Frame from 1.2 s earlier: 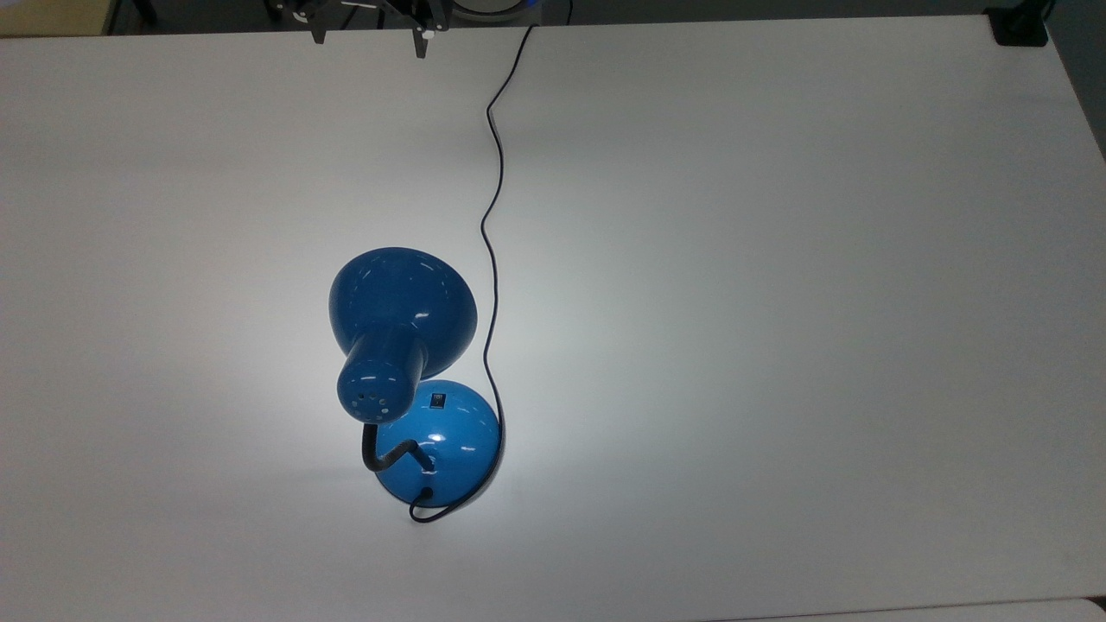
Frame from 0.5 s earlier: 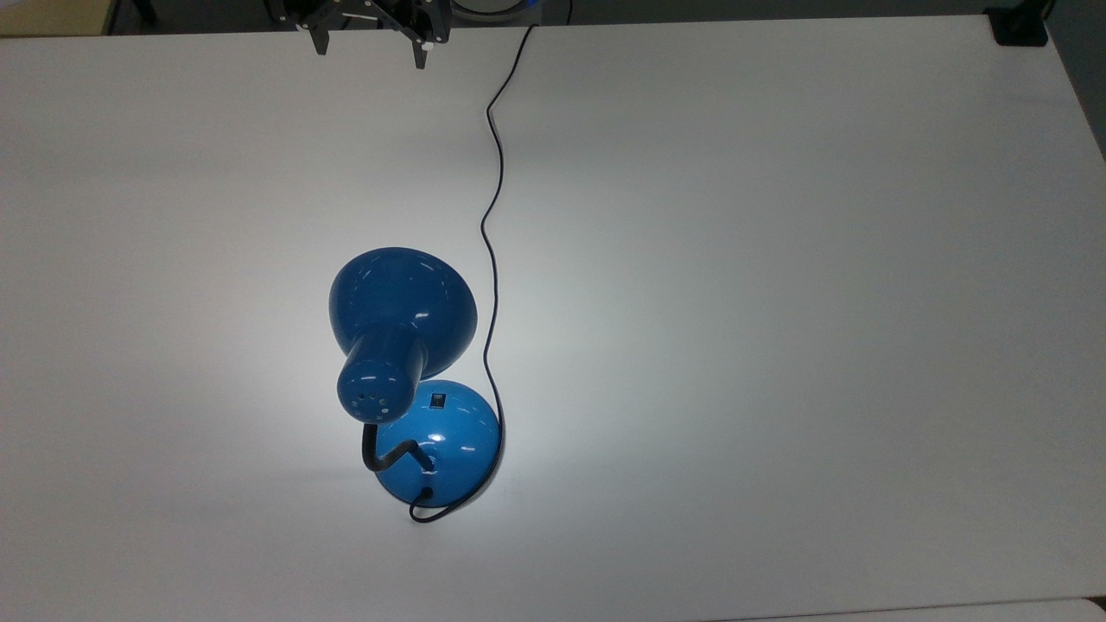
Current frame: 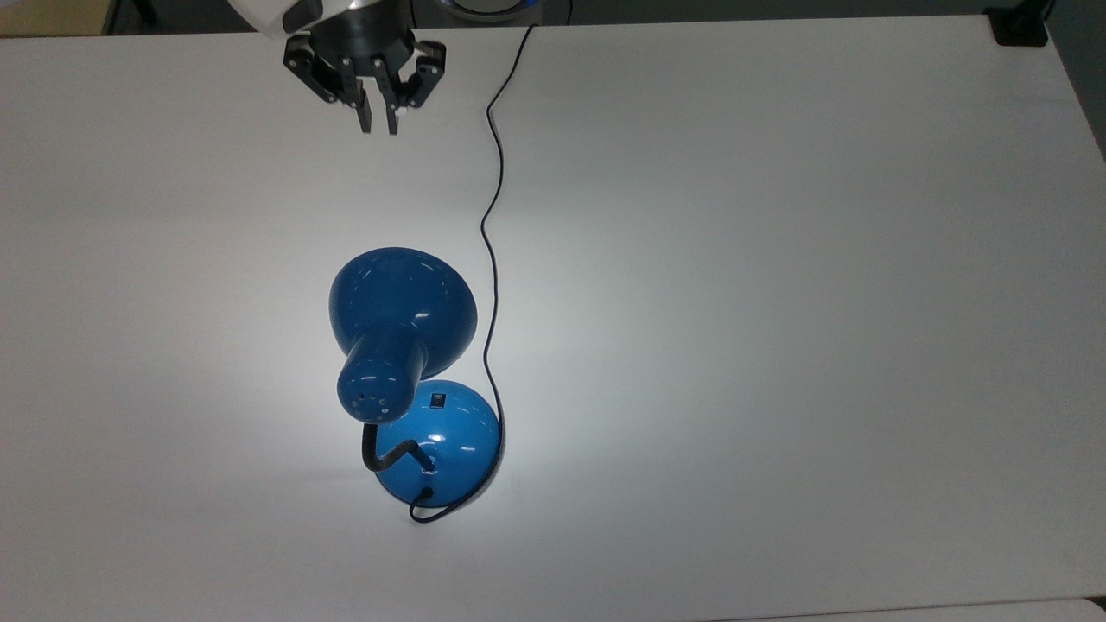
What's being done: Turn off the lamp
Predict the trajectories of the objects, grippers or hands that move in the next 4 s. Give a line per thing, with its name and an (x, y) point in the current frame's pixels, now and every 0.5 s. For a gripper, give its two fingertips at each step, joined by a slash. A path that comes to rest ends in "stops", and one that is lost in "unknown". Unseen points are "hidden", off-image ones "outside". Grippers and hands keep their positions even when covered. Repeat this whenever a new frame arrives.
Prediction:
gripper: (370, 127)/(396, 128) (395, 249)/(396, 249) (408, 309)/(409, 309) (425, 354)/(426, 354) (441, 384)/(442, 384) (444, 400)/(444, 400) (447, 401)/(448, 401) (450, 328)/(451, 328) (408, 165)/(445, 167)

